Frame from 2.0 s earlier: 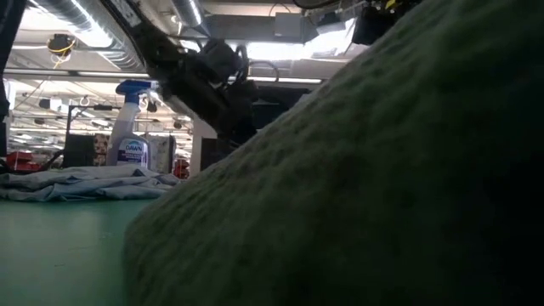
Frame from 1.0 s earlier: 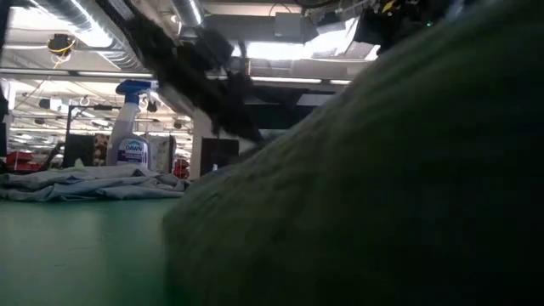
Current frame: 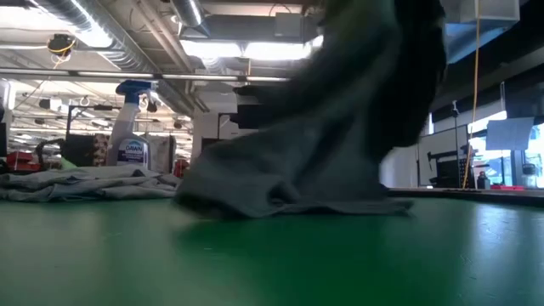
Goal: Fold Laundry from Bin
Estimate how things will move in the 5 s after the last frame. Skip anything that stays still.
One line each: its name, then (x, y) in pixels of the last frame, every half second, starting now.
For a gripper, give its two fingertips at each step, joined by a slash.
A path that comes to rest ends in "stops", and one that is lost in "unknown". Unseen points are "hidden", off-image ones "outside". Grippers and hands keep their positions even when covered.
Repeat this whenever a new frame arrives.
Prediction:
dark green button-up shirt: (344, 119) (362, 111) (379, 104) (382, 102) (381, 102) (353, 98) (297, 97) (264, 103) (266, 104) (267, 106) (267, 131)
robot's left gripper: outside (252, 34)/(255, 24) (299, 61)/(301, 45) (313, 53)/(312, 37) (327, 57)/(325, 48) outside outside outside outside outside (198, 32)/(198, 31)
robot's right gripper: outside outside outside outside outside outside outside outside outside outside (349, 46)/(349, 47)

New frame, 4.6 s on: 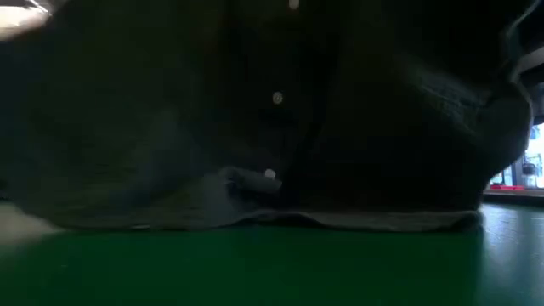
dark green button-up shirt: (268, 106) (266, 137) (265, 169) (264, 200) (264, 200) (271, 206) (278, 214) (281, 220) stops
robot's left gripper: outside (197, 56)/(197, 56) (194, 99)/(195, 100) (195, 79)/(196, 71) (136, 119)/(131, 107) (58, 213)/(52, 208) (69, 143)/(63, 122) outside outside outside (221, 125)/(224, 121)
robot's right gripper: outside (345, 73)/(345, 74) (336, 115)/(338, 115) (339, 70)/(345, 80) (373, 89)/(369, 108) (470, 232)/(442, 236) outside outside outside (457, 69)/(445, 74) (407, 163)/(416, 167)

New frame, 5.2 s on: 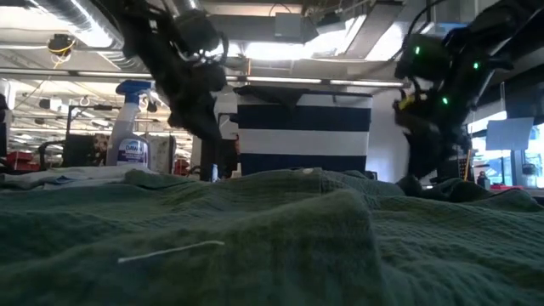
light grey garment: (92, 184) (92, 184) (92, 184) (80, 184) (75, 183) stops
robot's left gripper: (218, 145)/(221, 142) (218, 146)/(222, 144) (147, 157)/(151, 156) (121, 182)/(127, 183) (155, 155)/(160, 153) (163, 162)/(168, 158) (170, 184)/(175, 182) (204, 143)/(209, 140) (200, 171)/(205, 169) (193, 171)/(197, 171) (222, 124)/(224, 118)
robot's right gripper: (407, 178)/(418, 179) (370, 127)/(379, 127) (359, 154)/(365, 158) (351, 163)/(357, 167) (350, 160)/(356, 165) (356, 161)/(361, 169) (401, 203)/(398, 201) (409, 156)/(407, 156) (429, 191)/(434, 189) (449, 195)/(451, 191) (404, 106)/(405, 121)

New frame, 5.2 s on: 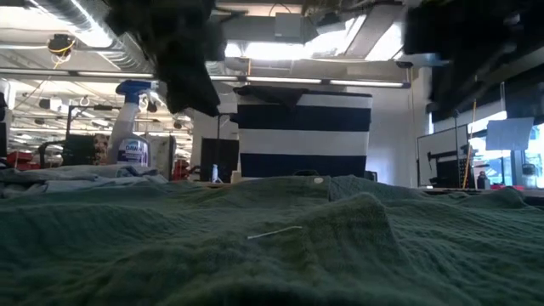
robot's left gripper: (216, 112)/(217, 103) (109, 173)/(101, 163) outside (122, 79)/(112, 48) (256, 130)/(261, 124) (240, 196)/(245, 196) (235, 183)/(241, 182) (301, 159)/(306, 152) (325, 199)/(330, 195) (320, 204)/(326, 201) (323, 157)/(327, 151)
robot's right gripper: (449, 98)/(442, 119) outside outside outside (421, 138)/(425, 139) (416, 194)/(426, 195) (407, 182)/(416, 185) (409, 175)/(417, 181) (432, 204)/(438, 209) (520, 229)/(514, 233) (464, 170)/(463, 176)

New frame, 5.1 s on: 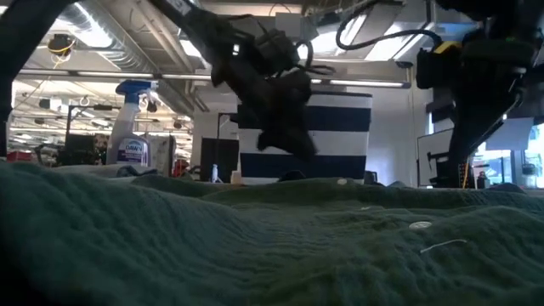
dark green button-up shirt: (298, 226) (293, 216) (289, 214) (289, 214) (289, 214) (289, 215) (288, 216) (287, 223) (287, 223) (286, 223) (285, 189)
robot's left gripper: (309, 157)/(313, 153) (262, 196)/(266, 199) (285, 123)/(286, 120) (291, 73)/(287, 52) (97, 60)/(27, 1) (19, 203)/outside outside outside outside outside outside
robot's right gripper: (452, 160)/(452, 167) (456, 185)/(454, 188) (448, 120)/(447, 137) (453, 47)/(440, 78) outside outside outside outside outside outside outside

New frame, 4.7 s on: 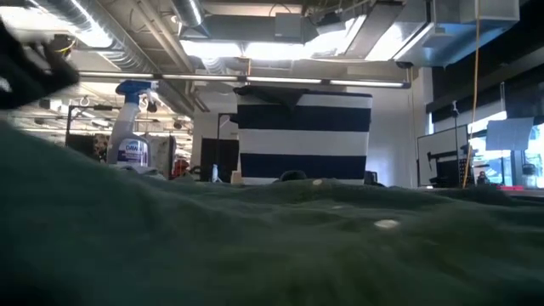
dark green button-up shirt: (285, 223) (285, 166) (299, 141) (310, 140) (310, 162) (312, 156) (314, 145) (308, 137) (300, 143) (306, 162) (306, 172)
robot's left gripper: outside outside outside (191, 35)/(191, 35) (193, 92)/(193, 92) (210, 49)/(210, 49) outside outside outside (169, 99)/(169, 99) (177, 108)/(177, 108)
robot's right gripper: outside outside outside (463, 26)/(463, 26) (430, 98)/(430, 99) (416, 69)/(416, 69) outside outside outside (453, 109)/(453, 109) (433, 132)/(433, 132)

